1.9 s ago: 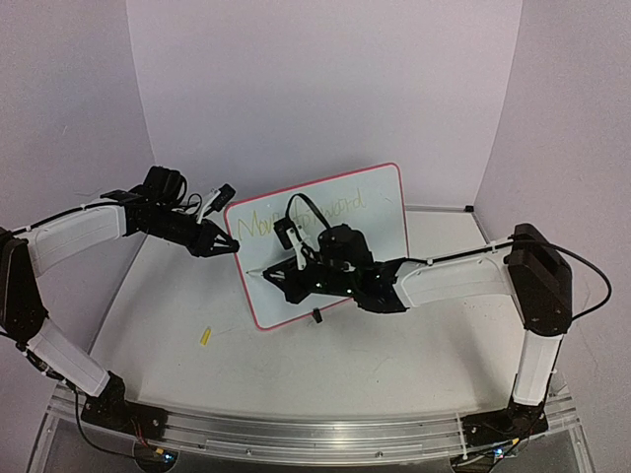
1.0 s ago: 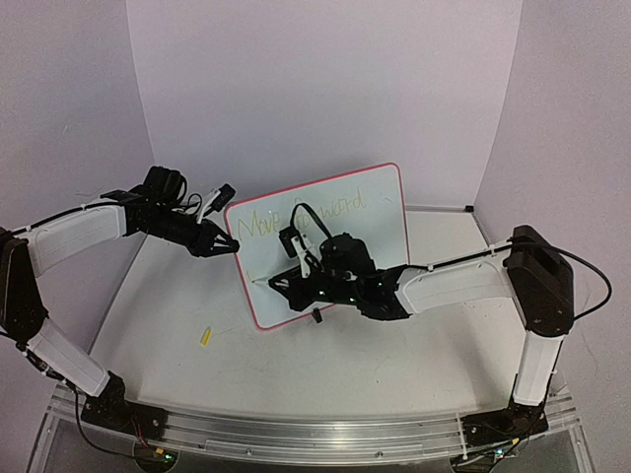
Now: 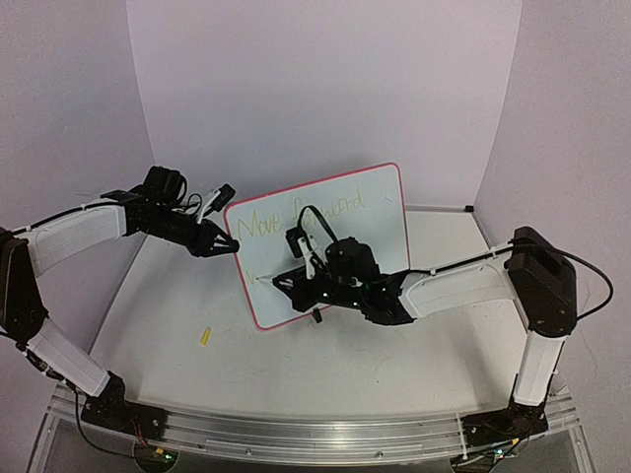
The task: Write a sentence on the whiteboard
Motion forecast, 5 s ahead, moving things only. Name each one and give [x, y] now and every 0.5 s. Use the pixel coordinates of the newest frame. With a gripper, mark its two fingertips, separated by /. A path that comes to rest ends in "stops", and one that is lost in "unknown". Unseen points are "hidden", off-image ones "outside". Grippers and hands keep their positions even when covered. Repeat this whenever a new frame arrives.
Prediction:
white marker with yellow ink: [275, 281] [276, 280] [276, 268] [283, 270] [281, 271] [281, 274] [282, 276] [280, 272] [278, 268] [279, 270] [283, 272]
right gripper: [273, 284]/[273, 279] [273, 282]/[273, 277] [273, 270]/[274, 265] [280, 272]/[281, 267] [279, 273]/[280, 268] [278, 276]/[279, 271] [279, 278]/[280, 273] [277, 274]/[278, 269] [275, 270]/[276, 265] [277, 272]/[278, 267] [281, 274]/[282, 269]

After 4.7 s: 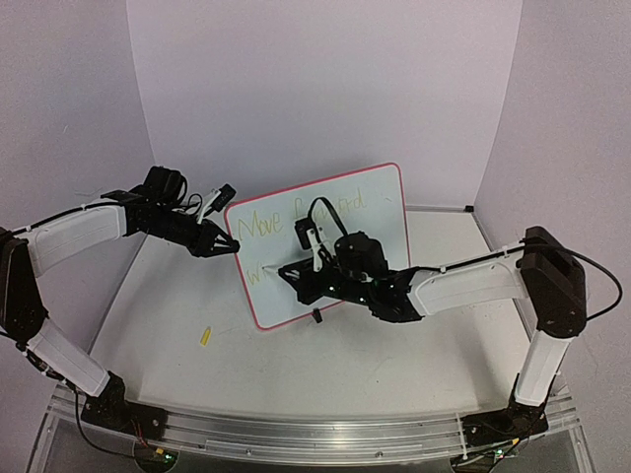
white marker with yellow ink: [280, 272] [284, 272] [282, 271] [288, 268] [285, 259] [285, 262] [289, 276] [291, 277] [291, 256] [290, 258] [295, 275]
right gripper: [278, 274]/[279, 269] [282, 274]/[283, 269] [280, 273]/[281, 268] [286, 269]/[287, 264] [283, 261]/[284, 256] [282, 264]/[283, 259] [286, 278]/[287, 273] [289, 279]/[290, 274] [289, 258]/[290, 253] [288, 260]/[289, 255] [293, 276]/[294, 271]

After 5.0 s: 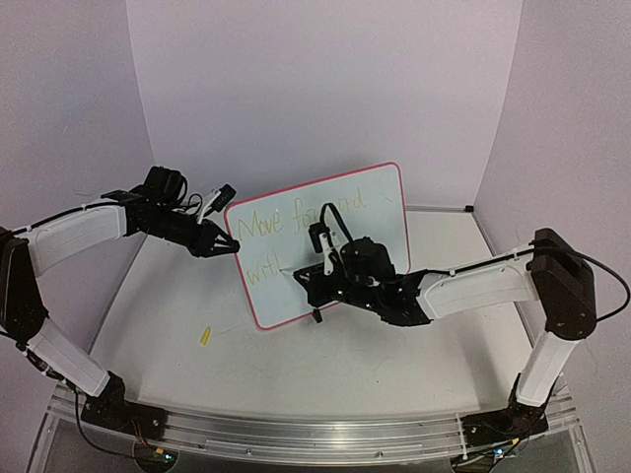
white marker with yellow ink: [295, 275] [293, 267] [294, 264] [297, 263] [302, 268] [304, 277] [309, 274] [328, 256] stops
right gripper: [293, 276]/[294, 271] [291, 269]/[292, 264] [292, 265]/[293, 260] [295, 265]/[296, 260] [300, 270]/[301, 265] [302, 279]/[303, 274] [307, 276]/[308, 271] [325, 259]/[326, 254] [324, 255]/[325, 250] stops

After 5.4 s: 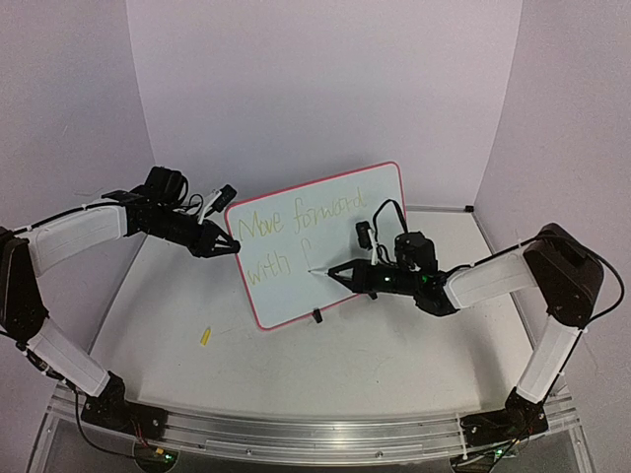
white marker with yellow ink: [330, 273] [326, 274] [324, 267] [326, 264] [334, 259] [336, 259] [335, 257] [334, 260] stops
right gripper: [327, 275]/[328, 270] [323, 276]/[324, 271] [322, 268]/[323, 263] [323, 265]/[324, 260] [331, 260]/[332, 256] [333, 261]/[334, 257] [332, 259]/[333, 254] [332, 262]/[333, 258] stops

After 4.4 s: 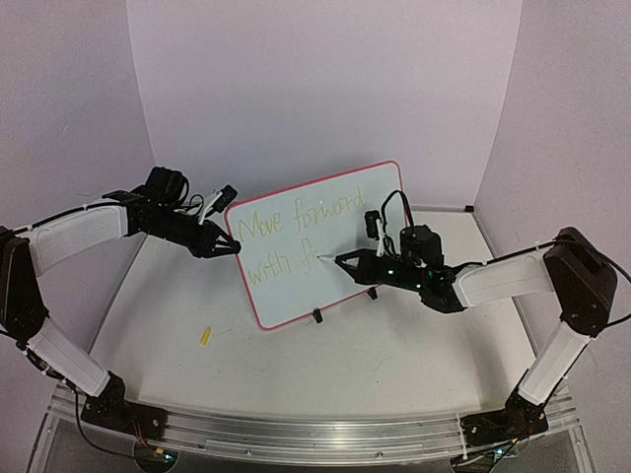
white marker with yellow ink: [337, 260] [339, 262] [340, 263] [347, 250] [349, 252] [346, 251] [344, 254] [346, 261] [346, 251] stops
right gripper: [334, 262]/[335, 257] [336, 264]/[337, 259] [337, 265]/[338, 260] [345, 252]/[346, 247] [347, 253]/[348, 248] [343, 252]/[344, 248] [341, 255]/[342, 250] [343, 262]/[345, 257] [343, 253]/[344, 248] stops

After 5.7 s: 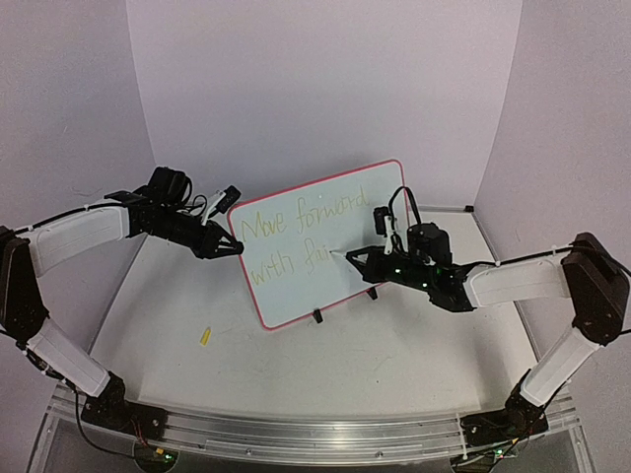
white marker with yellow ink: [348, 256] [350, 255] [352, 247] [349, 248] [350, 245] [353, 242] [353, 236] [355, 244] [359, 258] [357, 253] [357, 250]
right gripper: [345, 258]/[346, 253] [348, 256]/[349, 251] [350, 249]/[351, 244] [346, 249]/[347, 244] [348, 246]/[349, 241] [351, 243]/[352, 238] [352, 237]/[352, 232] [353, 246]/[354, 241] [357, 259]/[358, 255] [356, 254]/[357, 249] [355, 251]/[356, 246]

